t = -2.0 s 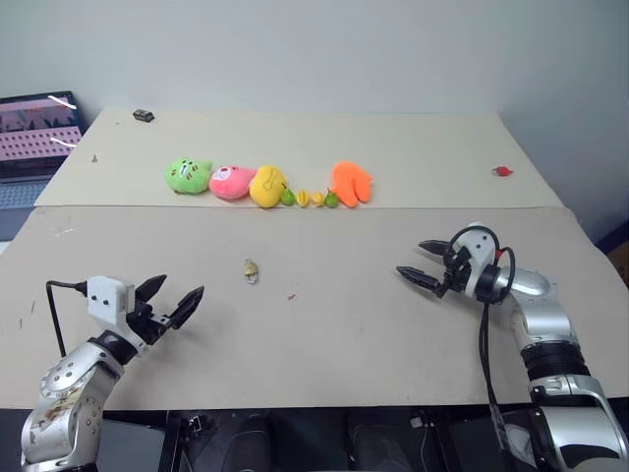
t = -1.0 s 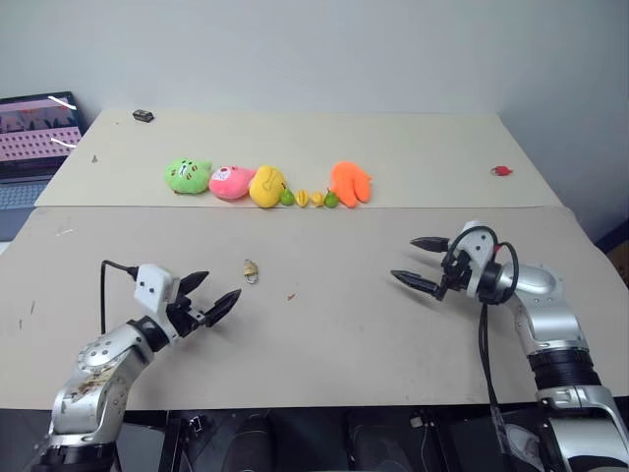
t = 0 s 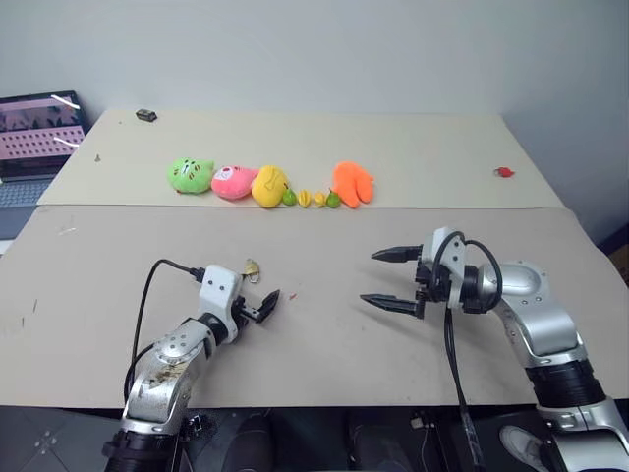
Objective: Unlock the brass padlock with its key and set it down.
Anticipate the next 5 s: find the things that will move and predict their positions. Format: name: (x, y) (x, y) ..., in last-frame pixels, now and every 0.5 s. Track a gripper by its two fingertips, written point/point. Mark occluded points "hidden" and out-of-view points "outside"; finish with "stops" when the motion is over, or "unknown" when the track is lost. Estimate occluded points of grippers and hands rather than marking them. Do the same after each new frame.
brass padlock: (251, 271) (249, 266) (255, 265) (254, 265) (253, 267) (259, 271) (281, 278) (293, 305) (294, 285) (304, 283) (310, 279)
small silver key: (249, 261) (252, 256) (259, 256) (258, 256) (258, 259) (272, 265) (296, 275) (309, 302) (310, 284) (320, 282) (326, 279)
left gripper: (245, 275)/(280, 290) (220, 263)/(255, 267) (245, 263)/(285, 269) (241, 262)/(275, 264) (249, 265)/(259, 267) (259, 265)/(269, 275) (285, 269)/(292, 284) (300, 296)/(302, 313) (300, 278)/(302, 293) (310, 275)/(312, 291) (315, 272)/(317, 288)
right gripper: (371, 257)/(360, 296) (370, 254)/(358, 293) (374, 248)/(360, 286) (378, 244)/(365, 282) (382, 242)/(368, 278) (375, 250)/(366, 291) (342, 295)/(341, 251) (339, 293)/(337, 251) (338, 294)/(331, 254) (329, 290)/(324, 248) (325, 283)/(321, 251)

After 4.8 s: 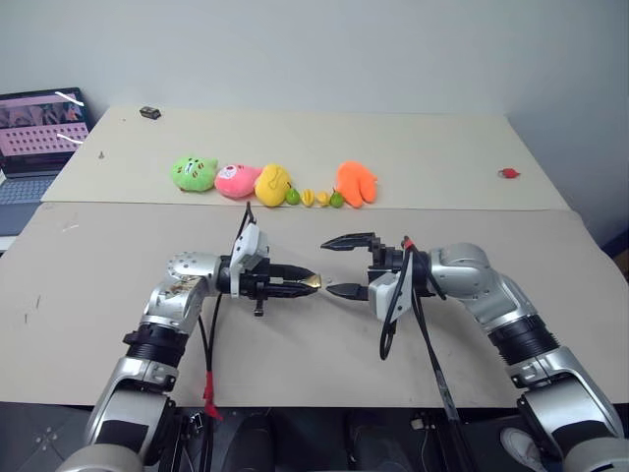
brass padlock: (311, 281) (310, 276) (311, 272) (311, 266) (313, 268) (314, 277) (311, 273) (310, 268) (311, 269) (310, 268) (306, 271)
small silver key: (326, 281) (325, 275) (326, 270) (326, 265) (328, 266) (329, 276) (328, 270) (327, 265) (327, 267) (325, 266) hidden
left gripper: (316, 274)/(317, 290) (315, 269)/(317, 284) (314, 265)/(318, 280) (316, 260)/(318, 274) (316, 262)/(320, 276) (317, 271)/(321, 286) (315, 266)/(319, 281) (314, 261)/(317, 277) (314, 261)/(318, 278) (313, 261)/(317, 276) (310, 265)/(313, 280)
right gripper: (325, 288)/(320, 246) (325, 276)/(322, 259) (324, 272)/(322, 260) (322, 266)/(322, 263) (324, 268)/(324, 265) (325, 278)/(325, 274) (321, 276)/(319, 260) (317, 275)/(313, 255) (301, 283)/(296, 261) (314, 285)/(308, 265) (316, 289)/(311, 270)

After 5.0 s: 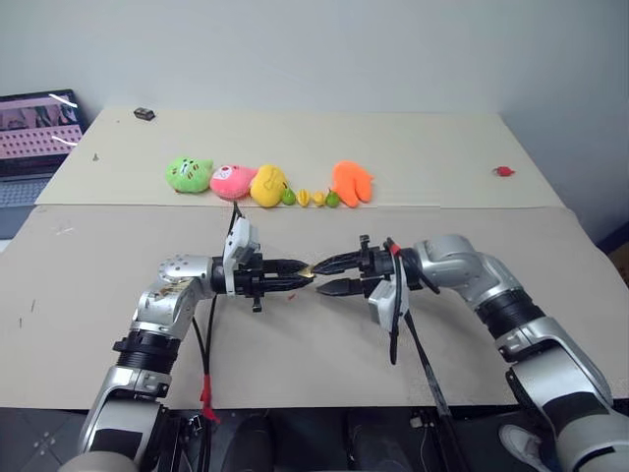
brass padlock: (306, 271) (306, 272) (306, 272) (306, 272) (304, 273) (310, 268) (323, 260) (321, 247) (320, 244) (318, 244) (316, 240)
left gripper: (310, 265)/(313, 280) (310, 265)/(313, 280) (310, 264)/(313, 280) (310, 264)/(313, 280) (310, 262)/(318, 287) (295, 249)/(308, 277) (269, 229)/(287, 251) (288, 241)/(299, 254) (298, 245)/(301, 250) (308, 233)/(310, 236) (311, 236)/(312, 239)
right gripper: (316, 289)/(311, 270) (309, 286)/(302, 266) (303, 281)/(299, 268) (302, 279)/(299, 270) (301, 279)/(299, 270) (309, 273)/(307, 265) (322, 265)/(320, 257) (319, 252)/(318, 243) (318, 250)/(317, 240) (317, 250)/(316, 240) (316, 246)/(313, 236)

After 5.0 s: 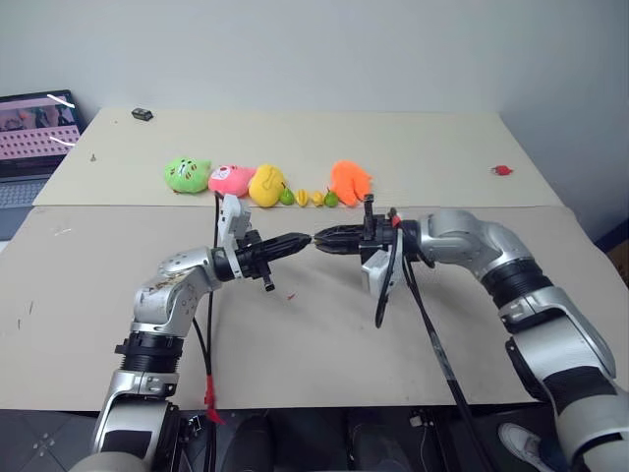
brass padlock: (316, 240) (316, 225) (315, 225) (313, 231) (314, 243) (317, 245) (316, 244) (310, 243) (309, 244) (316, 253) (312, 289)
left gripper: (311, 236)/(312, 239) (306, 232)/(307, 235) (304, 228)/(305, 231) (302, 219)/(304, 222) (292, 189)/(293, 192) (288, 193)/(290, 196) (300, 242)/(302, 245) (299, 235)/(300, 238) (297, 229)/(299, 232) (286, 223)/(288, 226) (276, 221)/(278, 224)
right gripper: (316, 246)/(313, 236) (314, 230)/(313, 220) (313, 230)/(312, 220) (313, 238)/(311, 228) (314, 251)/(312, 242) (317, 253)/(315, 244) (315, 253)/(314, 243) (308, 252)/(306, 242) (307, 251)/(305, 241) (313, 258)/(311, 250) (309, 295)/(307, 287)

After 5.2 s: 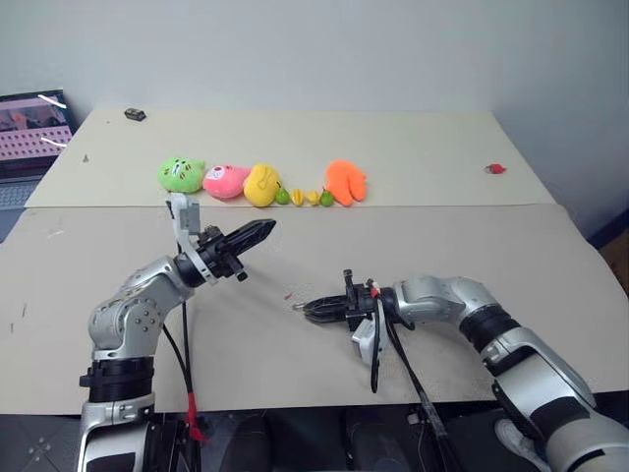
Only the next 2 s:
brass padlock: (308, 309) (306, 295) (302, 284) (305, 285) (307, 285)
left gripper: (274, 220)/(276, 223) (274, 222)/(276, 225) (274, 226)/(275, 229) (245, 260)/(247, 263) (221, 269)/(223, 272)
right gripper: (305, 316)/(303, 308) (303, 303)/(299, 287) (298, 293)/(294, 268) (340, 276)/(344, 255) (378, 253)/(393, 235)

